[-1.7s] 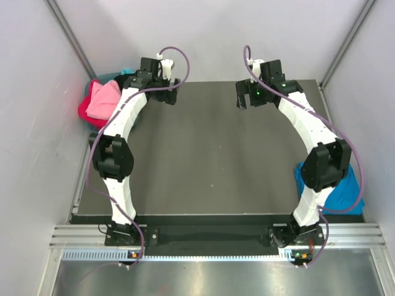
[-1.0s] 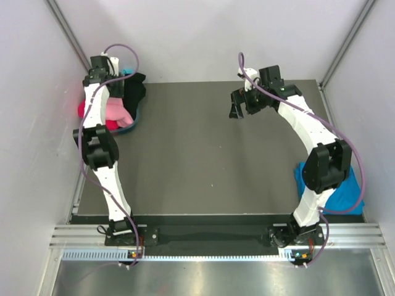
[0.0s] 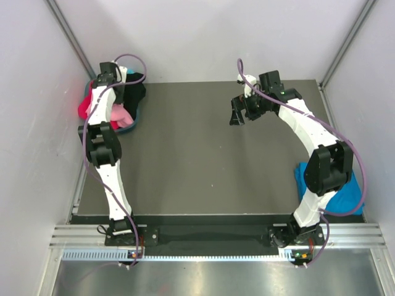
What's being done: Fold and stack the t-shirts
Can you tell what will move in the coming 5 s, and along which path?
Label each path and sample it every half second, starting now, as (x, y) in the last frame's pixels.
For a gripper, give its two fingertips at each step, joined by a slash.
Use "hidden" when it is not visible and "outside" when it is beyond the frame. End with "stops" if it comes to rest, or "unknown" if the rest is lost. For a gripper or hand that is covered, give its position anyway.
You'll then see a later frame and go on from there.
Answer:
pink t-shirt: (109, 105) (130, 90) (169, 95) (212, 120) (213, 123) (214, 123) (214, 123) (214, 123) (214, 123) (214, 122) (214, 119)
robot's left gripper: (116, 103)/(117, 104) (122, 92)/(122, 92) (172, 52)/(172, 52) (178, 88)/(188, 94) (145, 107)/(154, 109) (136, 115)/(145, 117) (134, 117)/(144, 118) (133, 117)/(143, 118) (130, 118)/(140, 119) (131, 119)/(141, 119) (132, 112)/(141, 112)
robot's right gripper: (230, 124)/(245, 116) (231, 123)/(244, 114) (235, 117)/(247, 105) (244, 131)/(253, 116) (217, 152)/(216, 141) (197, 150)/(194, 142) (198, 152)/(195, 144) (200, 153)/(197, 145) (200, 159)/(197, 151) (195, 152)/(195, 152) (187, 88)/(187, 88)

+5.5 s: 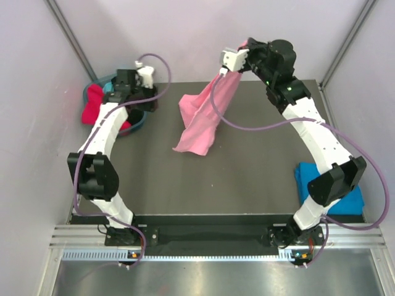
pink t-shirt: (208, 111) (221, 120) (223, 122) (216, 119) (217, 129) (225, 145) (226, 133) stops
robot's left gripper: (150, 104)/(159, 107) (187, 124)/(194, 129) (191, 128)/(195, 131) (190, 120)/(190, 120) (171, 94)/(171, 94) (179, 117)/(179, 117) (182, 106)/(188, 110) (195, 109)/(201, 113) (198, 113)/(203, 117) (202, 109)/(206, 113) (201, 112)/(202, 113)
robot's right gripper: (248, 40)/(248, 40) (262, 76)/(262, 76) (264, 81)/(264, 81) (266, 79)/(266, 79) (276, 93)/(276, 93) (280, 102)/(280, 102) (273, 105)/(273, 105) (272, 115)/(272, 115) stops

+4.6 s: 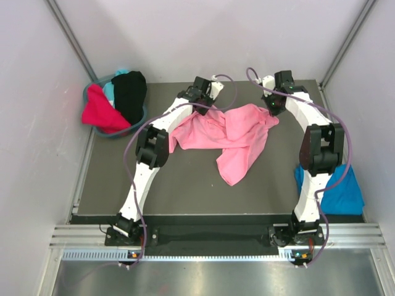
pink t-shirt: (226, 134) (226, 134) (222, 132) (218, 149) (228, 141) (232, 139) stops
robot's left gripper: (201, 108)/(205, 112) (201, 112)/(201, 112) (179, 91)/(179, 91) (165, 123)/(165, 123) (168, 112)/(168, 112) (181, 114)/(181, 114) (177, 123)/(177, 123) (171, 119)/(171, 119) (171, 121)/(171, 121) (170, 120)/(170, 120) (171, 109)/(178, 112)
robot's right gripper: (272, 114)/(272, 114) (272, 114)/(272, 114) (279, 109)/(279, 108) (279, 137)/(279, 137) (286, 106)/(287, 106) (280, 114)/(285, 112) (233, 117)/(236, 113) (225, 121)/(229, 117) (222, 123)/(227, 119) (224, 121)/(224, 121) (236, 94)/(236, 94)

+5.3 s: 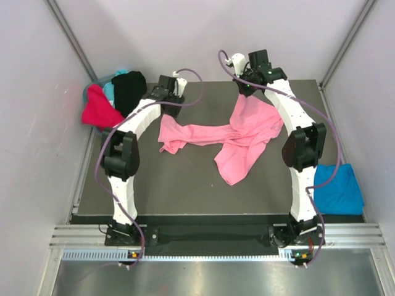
pink t-shirt: (233, 135) (233, 135) (233, 136) (233, 136) (229, 125) (233, 122) (238, 143) (232, 161) (222, 160) (217, 151) (220, 143)
robot's left gripper: (163, 108)/(174, 114) (157, 133)/(166, 135) (156, 138)/(164, 139) (161, 142)/(161, 142) (154, 115)/(154, 115) (134, 89)/(134, 89) (100, 100)/(100, 100) (69, 91)/(69, 91) (132, 82)/(132, 82) (161, 84)/(161, 84) (169, 84)/(169, 84)
robot's right gripper: (241, 92)/(241, 92) (241, 94)/(241, 94) (241, 97)/(241, 97) (242, 98)/(242, 98) (267, 81)/(267, 81) (322, 60)/(322, 60) (376, 94)/(376, 94) outside (318, 54)/(318, 54) (283, 74)/(283, 74) (285, 77)/(285, 77)

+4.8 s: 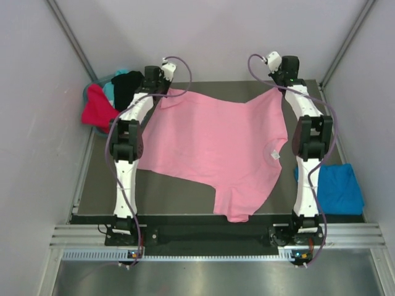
pink t-shirt: (219, 144) (221, 140) (222, 140) (224, 140) (223, 141) (224, 140) (227, 124) (237, 89) (241, 69) (243, 84) (243, 81)
robot's left gripper: (167, 89)/(167, 89) (170, 80)/(170, 80) (179, 79)/(179, 79) (185, 73)/(185, 73) (179, 85)/(179, 85) (178, 77)/(178, 77) (171, 61)/(171, 61) (153, 22)/(153, 22) (148, 9)/(148, 9) (146, 24)/(146, 24) (142, 6)/(142, 6)
robot's right gripper: (283, 79)/(283, 79) (285, 69)/(285, 69) (284, 76)/(284, 76) (284, 74)/(284, 74) (283, 78)/(283, 78) (285, 72)/(285, 72) (295, 53)/(295, 53) (335, 6)/(335, 6) outside outside (340, 4)/(340, 4)

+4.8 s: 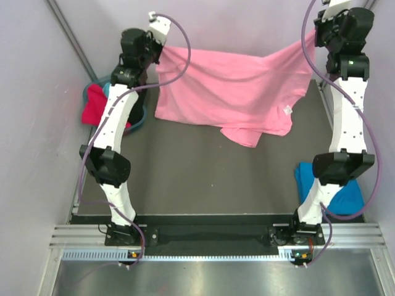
pink t-shirt: (238, 89) (252, 64) (246, 104) (245, 128) (242, 131) (241, 131) (241, 131) (241, 131) (245, 123) (264, 111) (269, 123)
robot's left gripper: (156, 42)/(156, 42) (130, 11)/(130, 11) (153, 76)/(153, 76) (171, 137)/(171, 137) (166, 123)/(173, 128) (171, 127)/(176, 131) (169, 130)/(174, 132) (172, 136)/(174, 137) (172, 118)/(172, 118) (144, 81)/(144, 81) (177, 108)/(182, 111)
robot's right gripper: (319, 24)/(319, 24) outside (328, 33)/(328, 33) (284, 90)/(284, 90) (276, 94)/(276, 94) (273, 96)/(273, 96) (273, 96)/(273, 96) (273, 96)/(273, 96) (281, 79)/(281, 79) (334, 29)/(334, 29) (318, 61)/(318, 61)

